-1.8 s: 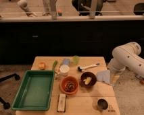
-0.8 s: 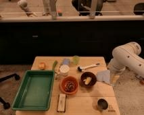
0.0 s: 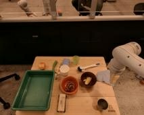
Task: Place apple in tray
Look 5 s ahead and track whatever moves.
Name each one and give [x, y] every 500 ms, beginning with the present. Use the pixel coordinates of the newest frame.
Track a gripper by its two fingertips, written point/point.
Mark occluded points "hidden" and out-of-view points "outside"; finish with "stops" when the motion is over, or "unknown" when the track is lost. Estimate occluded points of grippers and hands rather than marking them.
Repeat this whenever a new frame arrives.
robot's right gripper: [112, 83]/[108, 67] [112, 83]/[108, 67] [108, 84]/[103, 67] [102, 84]/[95, 68] [93, 84]/[85, 68] [85, 84]/[75, 68] [85, 84]/[75, 68] [81, 81]/[71, 66] [72, 74]/[61, 61] [69, 73]/[59, 61] [64, 72]/[53, 62]

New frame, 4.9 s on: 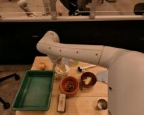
robot's right gripper: [65, 72]/[54, 61] [64, 72]/[53, 62] [62, 70]/[51, 60] [56, 65]/[46, 58] [54, 65]/[43, 59] [52, 66]/[42, 58] [51, 66]/[40, 59] [51, 66]/[40, 59] [50, 63]/[37, 57] [49, 61]/[35, 57] [45, 61]/[31, 60]

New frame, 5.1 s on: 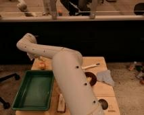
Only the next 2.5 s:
robot's right gripper: [45, 61]/[31, 60] [45, 62]/[31, 61] [46, 63]/[33, 62] [48, 65]/[36, 64] [48, 66]/[36, 66] [48, 66]/[35, 67]

